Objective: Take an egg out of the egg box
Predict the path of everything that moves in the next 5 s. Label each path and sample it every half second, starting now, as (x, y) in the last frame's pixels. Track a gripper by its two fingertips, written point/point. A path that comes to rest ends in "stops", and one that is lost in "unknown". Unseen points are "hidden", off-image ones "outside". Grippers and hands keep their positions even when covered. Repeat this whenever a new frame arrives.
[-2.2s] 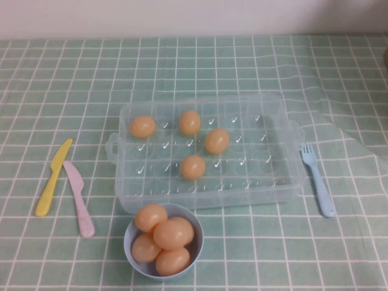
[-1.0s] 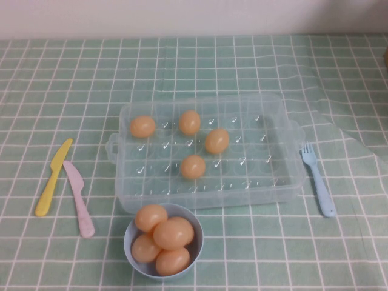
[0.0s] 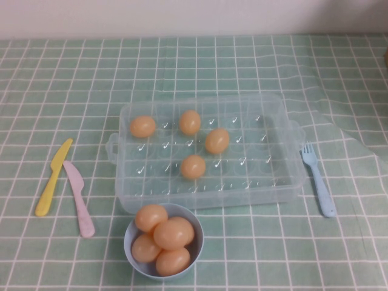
brown egg: (217, 141) (217, 141) (217, 141) (217, 141) (217, 141) (216, 141) (215, 141) (215, 141) (216, 141) (217, 141) (207, 164)
robot's right gripper: outside outside (306, 185)/(306, 185) (237, 154)/(248, 137) (221, 151)/(221, 126) (219, 150)/(219, 126) (219, 153)/(219, 129) (218, 155)/(219, 131) (217, 152)/(218, 129) (217, 149)/(220, 130) (205, 136)/(225, 126)

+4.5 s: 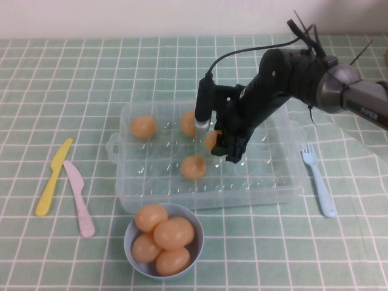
brown egg: (217, 141) (207, 164) (197, 187) (187, 204) (183, 210) stops
brown egg: (171, 235) (171, 235) (171, 235) (171, 235) (168, 237) (162, 240) (156, 244) (148, 253) stops
robot's right gripper: (217, 149)/(220, 130) (205, 136)/(225, 126) (184, 193)/(206, 181) (173, 208)/(193, 195) (172, 212)/(192, 200) (173, 217)/(196, 203) (170, 220)/(200, 202) (175, 210)/(205, 190) (215, 205)/(218, 203) (304, 255)/(304, 254) outside

